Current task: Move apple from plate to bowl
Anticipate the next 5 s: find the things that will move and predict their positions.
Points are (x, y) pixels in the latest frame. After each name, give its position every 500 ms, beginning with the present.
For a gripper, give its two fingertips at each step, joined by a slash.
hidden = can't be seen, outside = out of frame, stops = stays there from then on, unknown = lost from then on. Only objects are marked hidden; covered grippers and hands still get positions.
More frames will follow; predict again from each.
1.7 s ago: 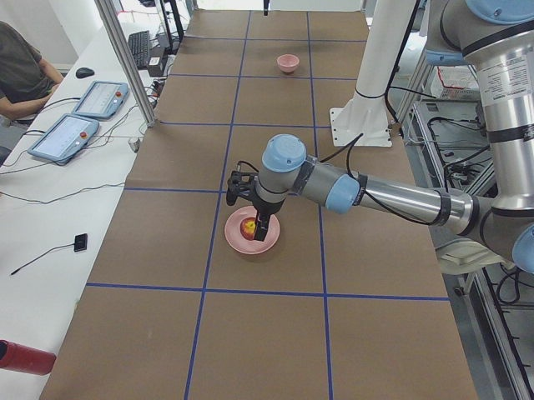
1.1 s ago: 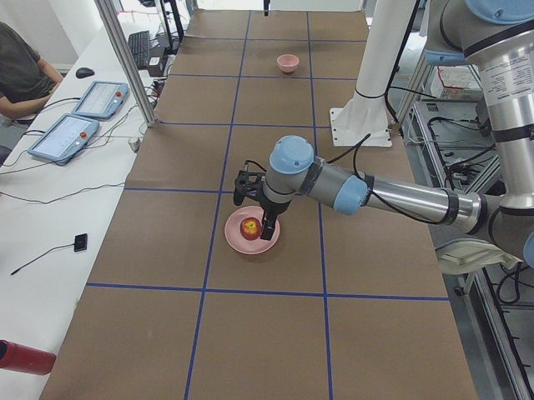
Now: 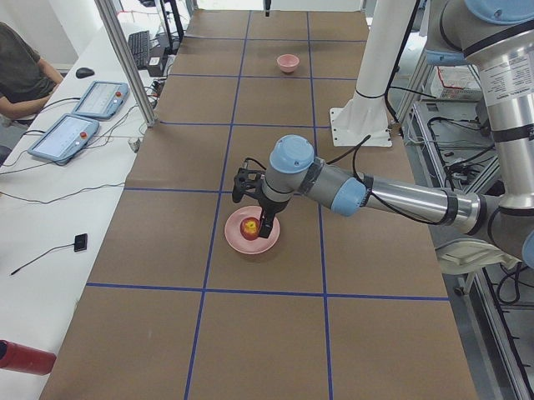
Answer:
small pink bowl: (288, 63) (288, 63) (288, 63) (288, 63) (288, 63) (288, 63) (288, 63) (288, 63) (285, 66) (273, 75) (261, 83)
robot's left gripper: (260, 234)/(266, 206) (260, 235)/(265, 208) (261, 237)/(267, 210) (266, 246)/(270, 218) (259, 245)/(264, 217) (258, 245)/(263, 218) (258, 242)/(263, 216) (258, 241)/(263, 215) (256, 240)/(262, 213) (254, 238)/(260, 212) (251, 238)/(257, 212)
robot's right gripper: (268, 18)/(268, 12) (269, 19)/(268, 14) (270, 19)/(268, 14) (270, 20)/(269, 15) (270, 24)/(269, 20) (274, 37)/(273, 32) (284, 51)/(282, 46) (287, 61)/(284, 56) (286, 61)/(286, 60) (285, 62)/(285, 62) (265, 80)/(265, 80)

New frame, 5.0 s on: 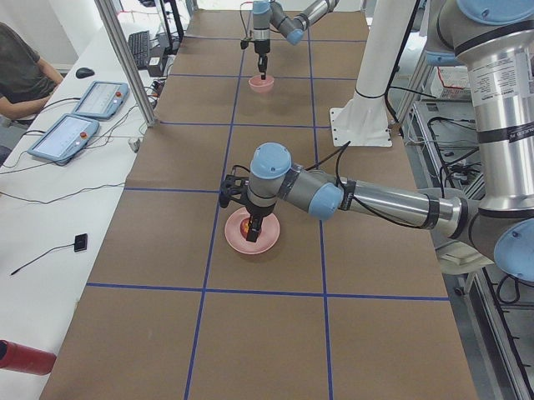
small pink bowl: (261, 83) (249, 95) (238, 106) (232, 114) stops
robot's left gripper: (251, 238)/(257, 212) (249, 237)/(255, 211) (248, 236)/(255, 211) (249, 236)/(256, 211) (250, 237)/(257, 211) (249, 234)/(253, 210) (252, 237)/(254, 215) (251, 231)/(253, 210) (249, 236)/(250, 215) (246, 239)/(247, 219) (246, 241)/(247, 221)
robot's right gripper: (265, 80)/(265, 80) (243, 99)/(244, 99) (237, 106)/(237, 106) (239, 110)/(239, 109) (239, 111)/(241, 108) (238, 83)/(245, 77) (254, 43)/(257, 38) (269, 35)/(269, 29) stops

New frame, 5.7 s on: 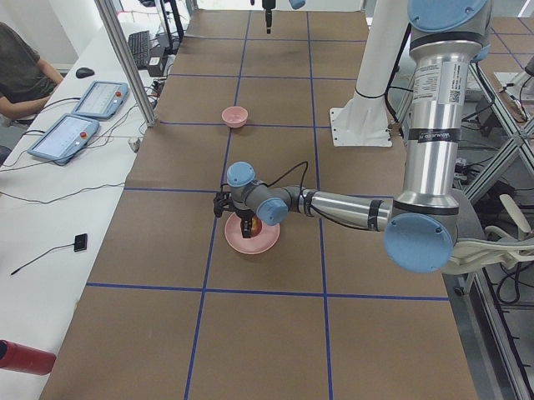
red-yellow apple: (251, 226) (247, 177) (243, 129) (238, 101) (233, 103) (235, 110) (235, 113) (234, 115) (234, 115) (234, 115) hidden
robot's left gripper: (249, 236)/(250, 218) (249, 188)/(249, 170) (250, 127)/(249, 113) (236, 107)/(235, 95) (231, 111)/(230, 100) (235, 117)/(234, 106) (236, 120)/(235, 109) (236, 121)/(235, 108) (238, 120)/(237, 107) (246, 147)/(249, 132) (238, 201)/(248, 182)

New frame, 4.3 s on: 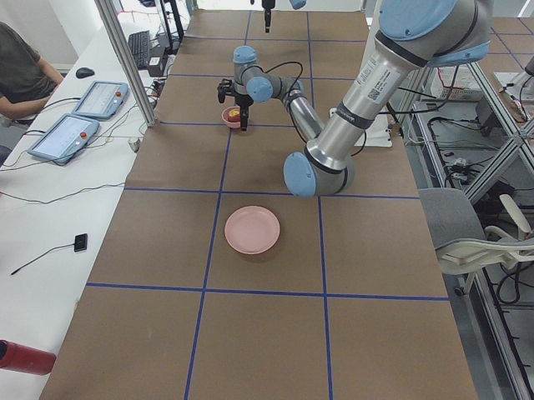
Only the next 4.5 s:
robot's left gripper: (244, 132)/(245, 117) (240, 176)/(247, 159) (245, 231)/(254, 210) (248, 253)/(257, 230) (249, 243)/(258, 220) (243, 234)/(253, 210) (250, 240)/(258, 215) (253, 249)/(260, 224) stops

